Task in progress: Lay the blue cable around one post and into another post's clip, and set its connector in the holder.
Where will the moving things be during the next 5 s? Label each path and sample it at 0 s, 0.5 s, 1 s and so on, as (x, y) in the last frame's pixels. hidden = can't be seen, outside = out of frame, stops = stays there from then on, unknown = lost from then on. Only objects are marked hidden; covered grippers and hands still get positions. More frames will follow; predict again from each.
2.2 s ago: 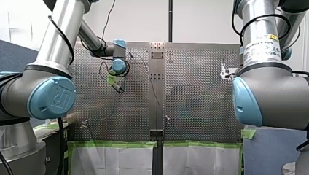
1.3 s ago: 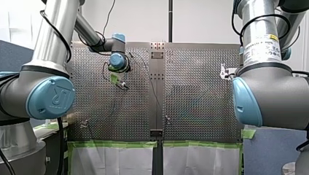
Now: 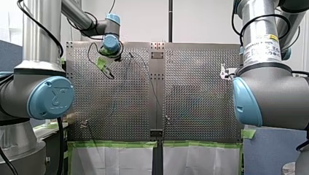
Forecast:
robot's left gripper: (117, 58) (115, 40) (118, 52) (120, 55) (126, 51) (130, 50) (129, 50) (124, 50) (121, 48) stops

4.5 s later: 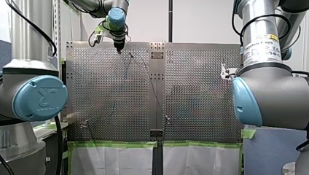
robot's left gripper: (121, 48) (123, 48) (126, 48) (128, 57) (129, 75) (127, 85) (125, 91) (123, 98) (122, 98) (123, 93) (125, 88)

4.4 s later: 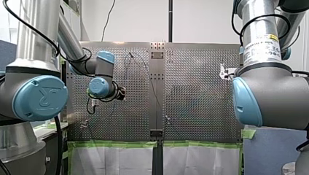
robot's left gripper: (123, 94) (125, 89) (125, 85) (124, 85) stops
robot's right gripper: (229, 74) (229, 74) (229, 74) (229, 74) (228, 74) (226, 74) (224, 75) (222, 76) (222, 78) (220, 75) (219, 77)

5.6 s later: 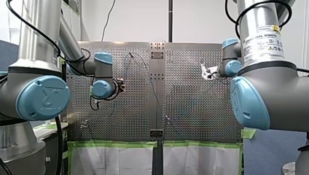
robot's left gripper: (122, 86) (122, 89) (119, 95) (119, 96) (117, 97) stops
robot's right gripper: (211, 75) (200, 78) (192, 85) (183, 93) (174, 96) (163, 98) (151, 97) (145, 95) (154, 86) (164, 96) (161, 102)

